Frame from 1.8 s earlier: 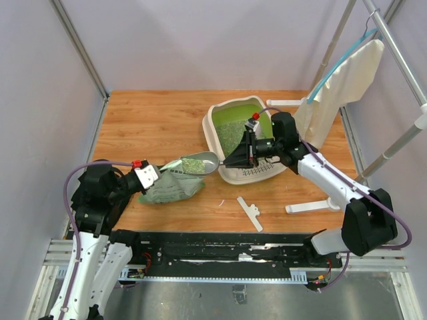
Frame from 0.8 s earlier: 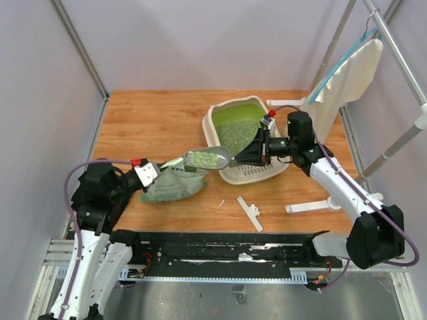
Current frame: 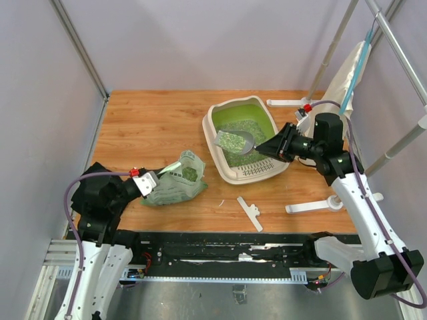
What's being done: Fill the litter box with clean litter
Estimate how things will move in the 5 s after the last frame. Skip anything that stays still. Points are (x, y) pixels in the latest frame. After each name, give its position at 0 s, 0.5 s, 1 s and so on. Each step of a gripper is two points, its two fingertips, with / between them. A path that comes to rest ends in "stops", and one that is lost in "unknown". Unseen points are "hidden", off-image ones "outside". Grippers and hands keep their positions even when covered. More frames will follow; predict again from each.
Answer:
metal scoop: (236, 142) (247, 137) (246, 122) (246, 114) (256, 113) (269, 125) (264, 143) (265, 151) (273, 139) (253, 136) (235, 144)
cream cloth: (339, 97) (347, 92) (343, 90) (341, 93) (338, 96) (336, 109) (340, 114) (336, 119) (334, 123) (322, 129) (320, 131)
blue clothes hanger: (358, 69) (360, 68) (352, 63) (346, 58) (350, 62) (357, 71) (359, 78) (356, 80) (354, 78) (345, 67) (343, 69)
robot's right gripper: (257, 148)/(259, 150) (263, 142)/(266, 145) (257, 126)/(260, 128) (251, 119)/(255, 121) (263, 115)/(268, 117) (276, 129)/(281, 130) (275, 152)/(280, 153) (268, 157)/(273, 158) (282, 145)/(287, 145) (263, 141)/(269, 140) (250, 148)/(254, 146)

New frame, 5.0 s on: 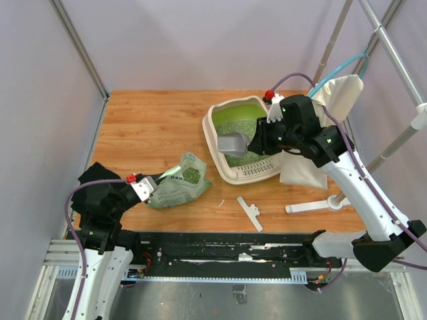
metal scoop: (234, 145) (216, 147) (233, 162) (231, 178) (212, 158) (208, 153) (199, 164) (194, 169) (190, 172) stops
cream cloth: (320, 131) (316, 138) (323, 138) (344, 132) (349, 126) stops
blue clothes hanger: (343, 69) (347, 69) (347, 92) (355, 99) (363, 96) (357, 97) stops
robot's right gripper: (249, 148)/(254, 147) (238, 149)/(242, 147) (248, 169)/(252, 167) (246, 185)/(250, 183) (223, 157)/(227, 155) (230, 155)/(234, 152) (214, 164)/(218, 161) (201, 170)/(205, 167) (195, 175)/(199, 172) (193, 173)/(197, 172) (204, 166)/(207, 166)

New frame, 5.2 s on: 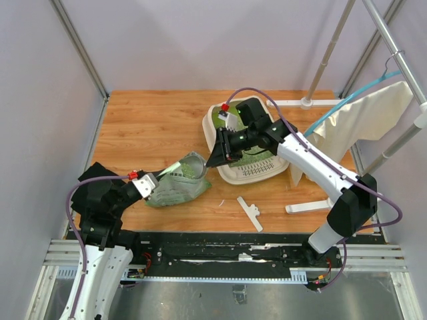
metal scoop: (191, 169) (196, 167) (198, 167) (198, 165) (198, 165) (198, 160) (202, 152) (205, 154) (206, 151) (213, 141) (227, 128)
cream cloth: (348, 128) (348, 128) (348, 128) (348, 128) (348, 128) (348, 128) (348, 128) (343, 131) (340, 133) (339, 133) (343, 132)
blue clothes hanger: (354, 97) (354, 97) (354, 97) (354, 97) (354, 97) (357, 97) (363, 97) (364, 100) (365, 102) (367, 104) (369, 104)
robot's right gripper: (207, 165)/(211, 165) (214, 164)/(218, 164) (217, 163)/(221, 163) (216, 161)/(220, 159) (215, 162)/(218, 162) (219, 156)/(221, 159) (225, 150)/(227, 152) (227, 152)/(228, 155) (230, 149)/(232, 152) (237, 140)/(238, 143) (248, 129)/(250, 132)

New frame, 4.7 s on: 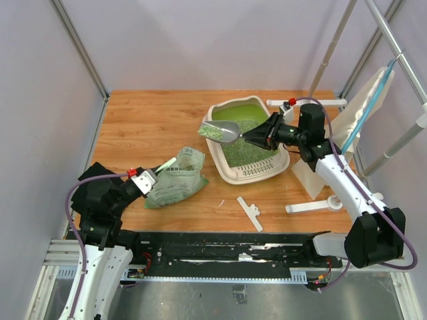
metal scoop: (222, 132) (232, 124) (244, 119) (256, 115) (264, 116) (271, 131) (265, 143) (256, 149) (270, 138) (236, 131) (213, 143)
robot's right gripper: (244, 135)/(245, 138) (251, 126)/(252, 129) (259, 125)/(261, 128) (268, 116)/(271, 119) (270, 117)/(274, 119) (279, 137)/(284, 139) (277, 150)/(282, 151) (266, 151)/(271, 152) (281, 142)/(286, 141) (254, 133)/(258, 133) (233, 141)/(237, 139)

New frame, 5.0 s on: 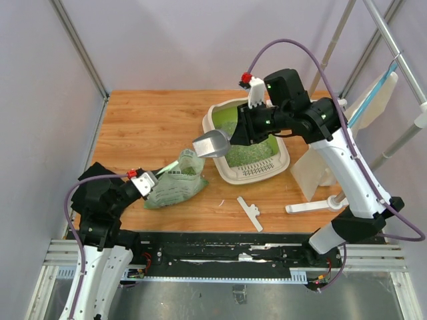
metal scoop: (212, 144) (208, 154) (204, 165) (200, 169) (194, 172) (192, 171) (193, 169) (193, 167) (191, 166) (189, 166) (187, 167)
robot's left gripper: (164, 170)/(164, 170) (170, 171)/(170, 171) (174, 174)/(174, 174) (173, 175)/(173, 176) (171, 175)/(172, 175) (169, 173)/(169, 173) (170, 170)/(170, 171) (170, 170)/(170, 170) (169, 170)/(169, 170) stops
robot's right gripper: (232, 142)/(236, 140) (218, 154)/(222, 151) (216, 161)/(220, 158) (202, 167)/(207, 164) (197, 172)/(201, 169) (199, 170)/(203, 169) (203, 162)/(207, 160) (198, 166)/(202, 163) (198, 168)/(201, 165) (197, 166)/(201, 166) (197, 163)/(200, 163)

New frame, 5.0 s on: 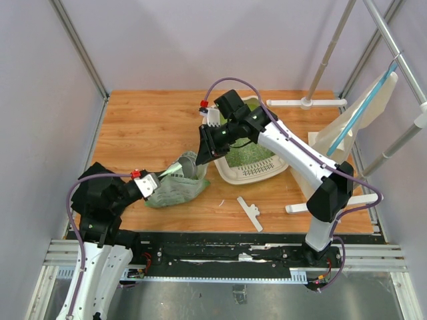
metal scoop: (187, 167) (187, 167) (188, 167) (190, 166) (191, 167) (190, 169) (189, 169) (190, 165) (194, 160) (192, 168) (188, 168)
robot's right gripper: (197, 164)/(200, 163) (199, 164)/(202, 163) (203, 162)/(206, 162) (209, 161)/(212, 161) (201, 164)/(205, 162) (196, 173)/(200, 171) (204, 163)/(207, 164) (214, 158)/(216, 160) (214, 155)/(217, 155) (198, 167)/(202, 165) (197, 167)/(201, 166)

